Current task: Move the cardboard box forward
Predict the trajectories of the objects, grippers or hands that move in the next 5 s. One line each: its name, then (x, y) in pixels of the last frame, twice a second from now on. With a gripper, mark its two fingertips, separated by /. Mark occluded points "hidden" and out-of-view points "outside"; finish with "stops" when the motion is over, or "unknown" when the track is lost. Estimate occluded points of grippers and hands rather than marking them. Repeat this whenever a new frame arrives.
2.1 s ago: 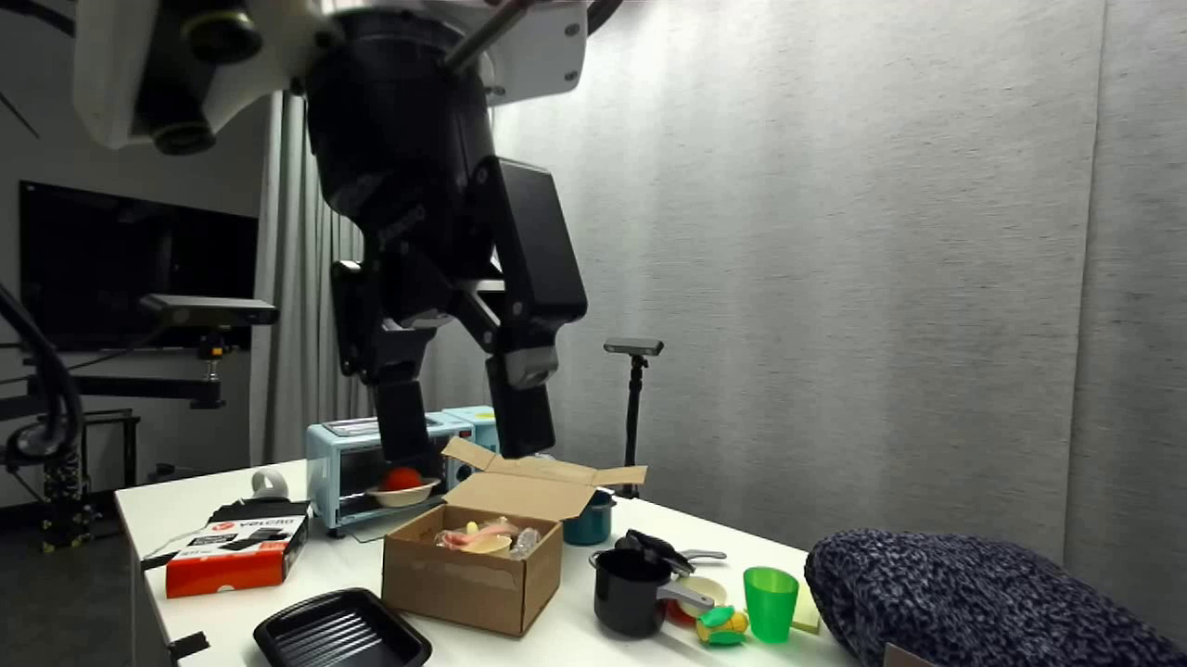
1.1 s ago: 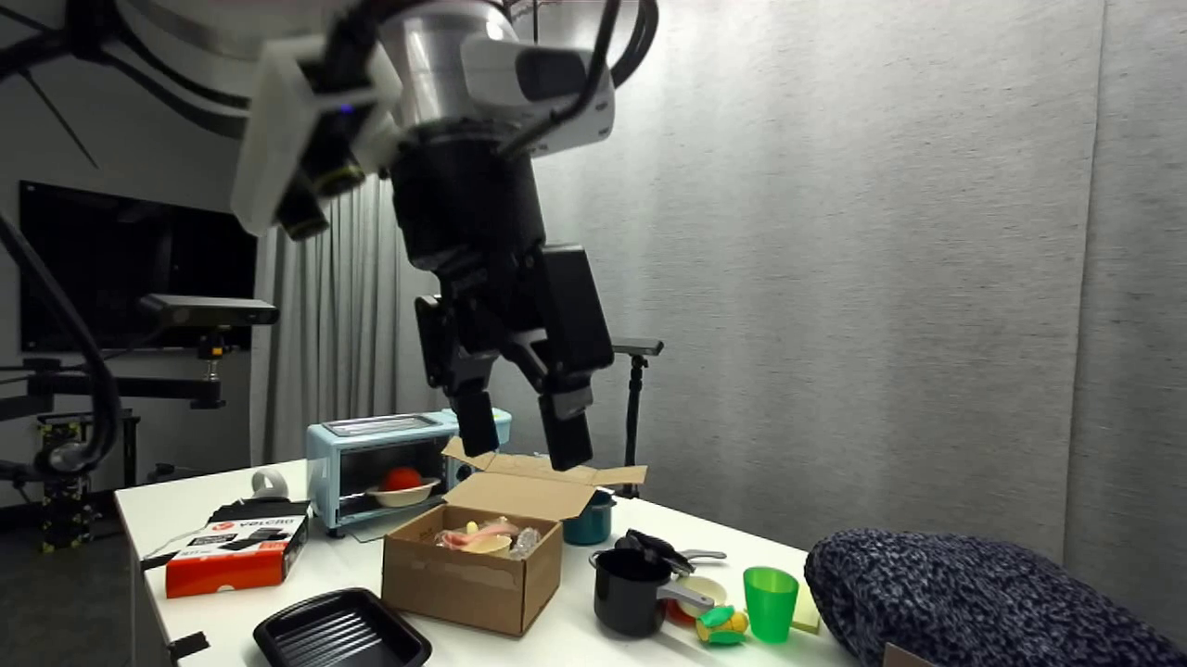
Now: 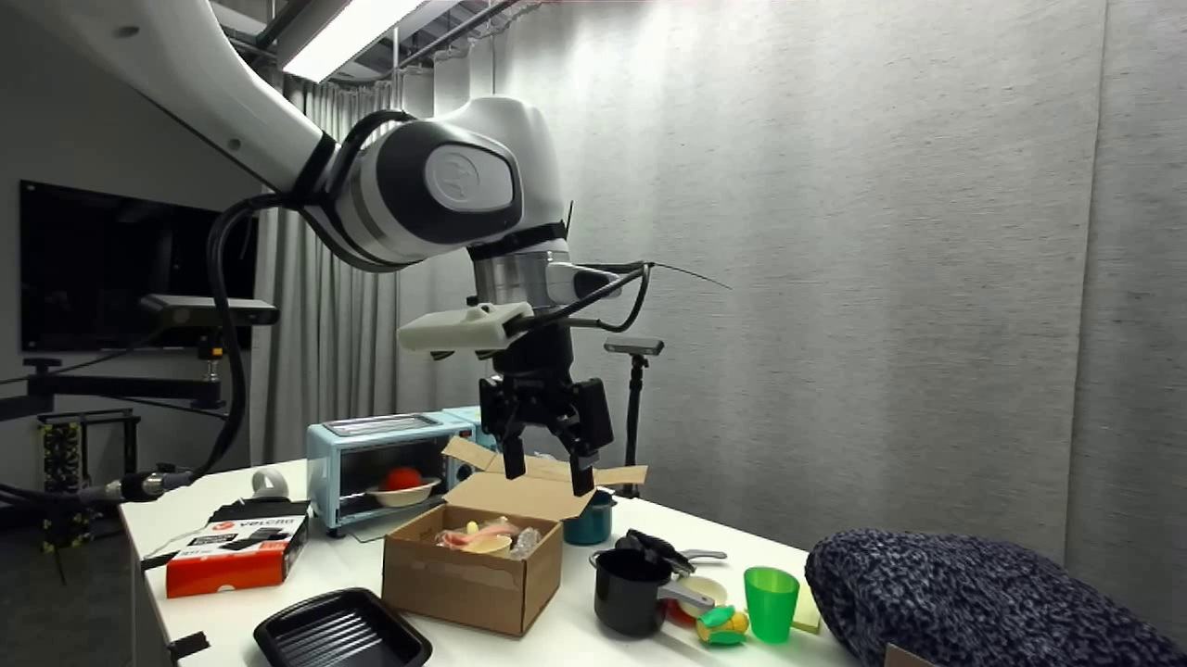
gripper: (583, 491)/(520, 477) (576, 538)/(534, 509) (565, 510)/(524, 490) (543, 512)/(504, 492) (551, 522)/(519, 498) (553, 547)/(538, 509) (521, 575)/(511, 532) (524, 605)/(509, 566) (525, 564)/(510, 529) (517, 560)/(503, 527) (493, 576)/(482, 548)

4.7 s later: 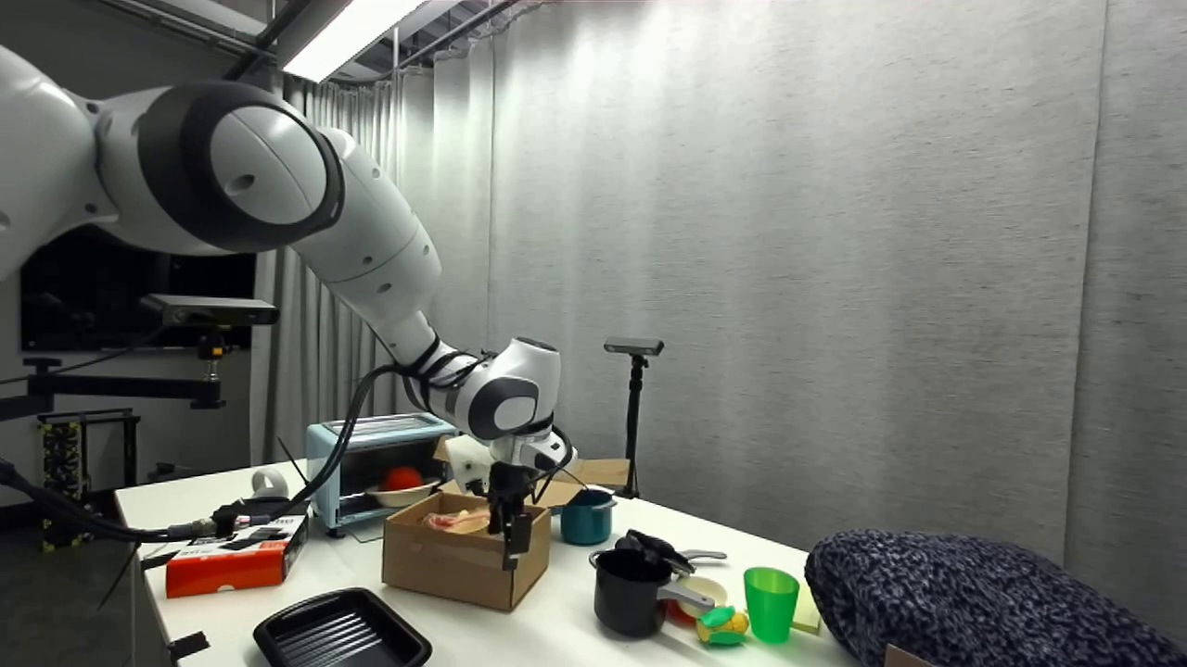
open cardboard box: (482, 528) (480, 530) (467, 536) (479, 539) (472, 522) (454, 525) (435, 545) (422, 569) (433, 605) (447, 629) (464, 625)
gripper: (508, 567)/(495, 534) (489, 581)/(481, 559) (487, 589)/(485, 582) (497, 587)/(496, 584) (525, 559)/(524, 556) (542, 504)/(541, 499) (507, 547)/(509, 541) (426, 647)/(431, 640) outside outside outside

